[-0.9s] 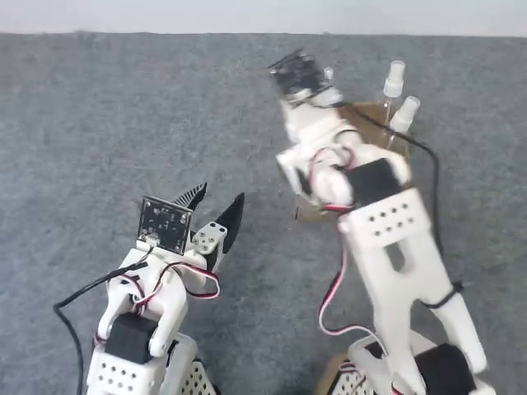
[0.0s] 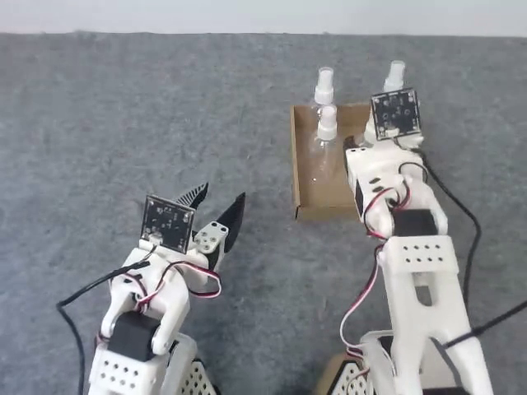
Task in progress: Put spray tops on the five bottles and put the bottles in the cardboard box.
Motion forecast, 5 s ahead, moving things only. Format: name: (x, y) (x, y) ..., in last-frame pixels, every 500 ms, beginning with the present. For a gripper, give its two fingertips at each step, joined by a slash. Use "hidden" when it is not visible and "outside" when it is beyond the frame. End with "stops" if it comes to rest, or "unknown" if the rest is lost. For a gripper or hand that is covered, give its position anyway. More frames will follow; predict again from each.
clear spray bottle: (367, 145) (364, 151) (355, 168) (350, 173) hidden hidden hidden hidden (350, 175) stops
left gripper: (208, 182)/(245, 193) (208, 182)/(245, 193) (208, 182)/(245, 193) (208, 182)/(245, 193) (208, 182)/(245, 193) (208, 182)/(245, 193) (208, 182)/(245, 193) (208, 182)/(245, 193) (158, 174)/(187, 174) (121, 207)/(135, 204) (117, 222)/(125, 220)
right gripper: (349, 136)/(380, 137) (347, 138)/(378, 139) (338, 156)/(369, 156) (331, 156)/(364, 155) (331, 156)/(366, 154) (332, 155)/(368, 153) (334, 148)/(372, 146) (342, 134)/(380, 133) (362, 175)/(395, 175) (364, 225)/(387, 224) (361, 246)/(382, 245)

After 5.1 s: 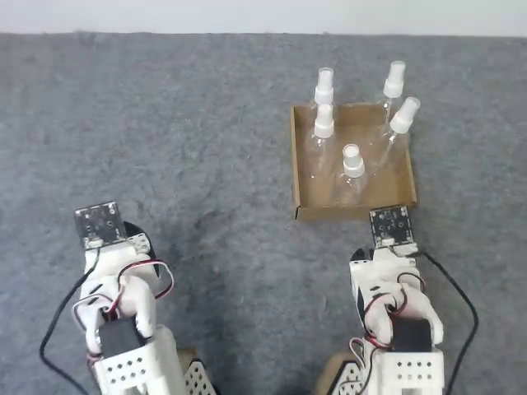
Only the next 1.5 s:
left gripper: (118, 224)/(124, 221) (125, 244)/(131, 243) (127, 249)/(133, 248) (128, 250)/(133, 249)
right gripper: (361, 249)/(381, 248) (360, 259)/(380, 257) stops

